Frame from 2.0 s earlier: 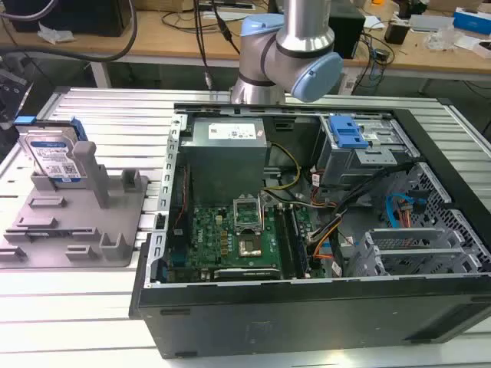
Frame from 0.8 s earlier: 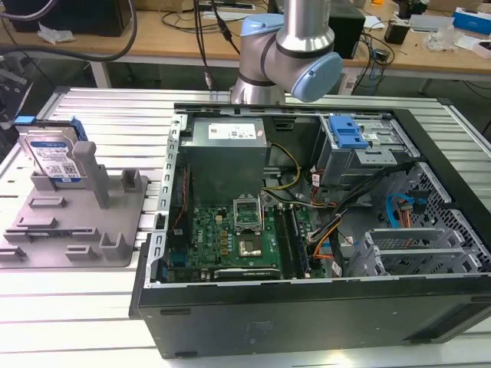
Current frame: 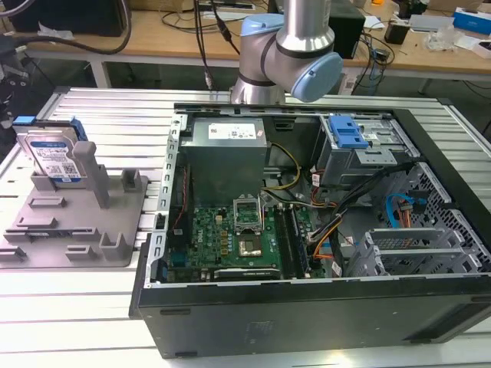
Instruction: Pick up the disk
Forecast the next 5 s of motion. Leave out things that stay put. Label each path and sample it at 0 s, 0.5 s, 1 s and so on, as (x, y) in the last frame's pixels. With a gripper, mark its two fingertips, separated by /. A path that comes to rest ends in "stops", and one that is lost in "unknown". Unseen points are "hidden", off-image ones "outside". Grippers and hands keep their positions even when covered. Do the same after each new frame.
robot gripper: (6, 149)/(21, 141) (6, 148)/(21, 141) (6, 147)/(21, 140) (7, 145)/(21, 139) (7, 145)/(20, 138) (8, 143)/(20, 136) (10, 141)/(19, 133) (11, 139)/(19, 130) (12, 137)/(19, 127) (13, 136)/(18, 125) (14, 134)/(19, 123)

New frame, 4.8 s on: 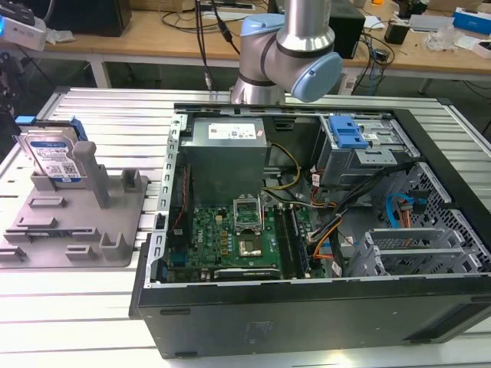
robot gripper: (13, 136)/(18, 125) (15, 131)/(21, 119) (14, 131)/(23, 115) (11, 134)/(25, 112) (18, 121)/(32, 100) (18, 118)/(32, 98) (17, 118)/(30, 98) (17, 119)/(30, 99) (18, 123)/(30, 103) (19, 126)/(31, 108) (21, 130)/(32, 112)

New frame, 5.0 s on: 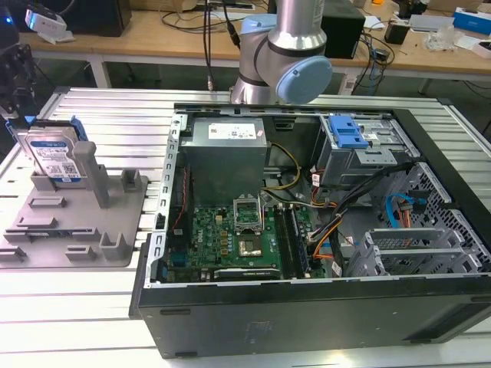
robot gripper: (21, 130)/(32, 112) (22, 133)/(33, 116) (23, 136)/(33, 119) (24, 139)/(34, 123) (26, 142)/(35, 127) (28, 144)/(35, 130) stops

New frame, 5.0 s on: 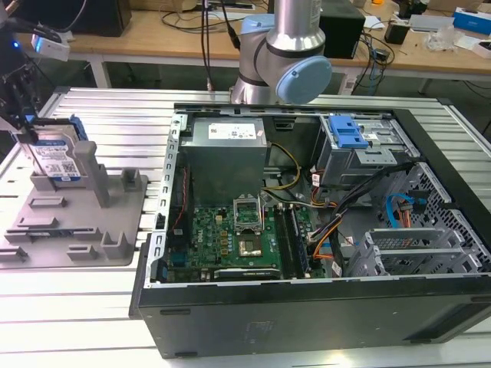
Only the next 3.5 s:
hard disk in blue caddy: (54, 153) (47, 139) (39, 123) (29, 102) (20, 84) (13, 69) (9, 60) (5, 52)
robot gripper: (29, 143)/(34, 133) (21, 128)/(26, 118) (12, 110)/(16, 100) (0, 87)/(4, 77) outside outside outside outside

